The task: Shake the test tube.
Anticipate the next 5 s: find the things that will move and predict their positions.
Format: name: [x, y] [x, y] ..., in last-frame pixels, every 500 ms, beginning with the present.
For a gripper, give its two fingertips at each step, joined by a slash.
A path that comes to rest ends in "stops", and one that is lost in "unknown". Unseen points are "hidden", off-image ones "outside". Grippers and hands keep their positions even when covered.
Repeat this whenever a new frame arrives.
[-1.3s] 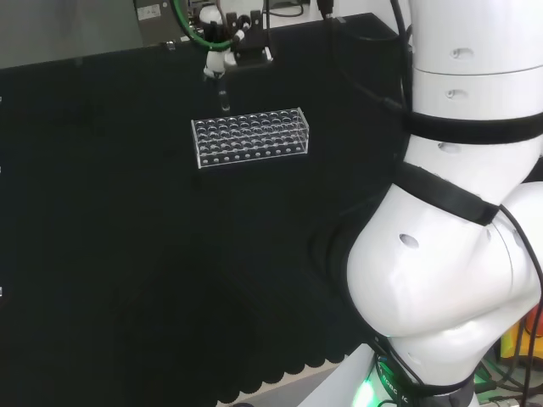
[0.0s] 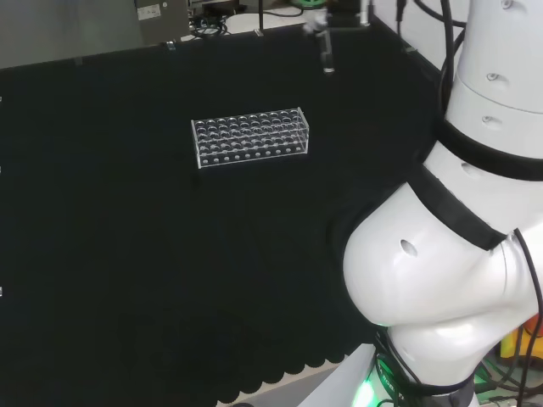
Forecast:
clear glass test tube: [326, 52] [385, 48] [317, 56] [255, 63] [244, 64] [285, 61] [305, 60] [326, 58] [266, 68] [235, 72] [287, 65]
robot gripper: [313, 34]/[327, 31] [371, 32]/[385, 29] [304, 40]/[318, 36] [243, 46]/[257, 43] [232, 47]/[245, 44] [272, 43]/[286, 40] [293, 42]/[307, 38] [314, 40]/[328, 37] [256, 49]/[269, 46] [224, 53]/[238, 50] [276, 46]/[289, 43]

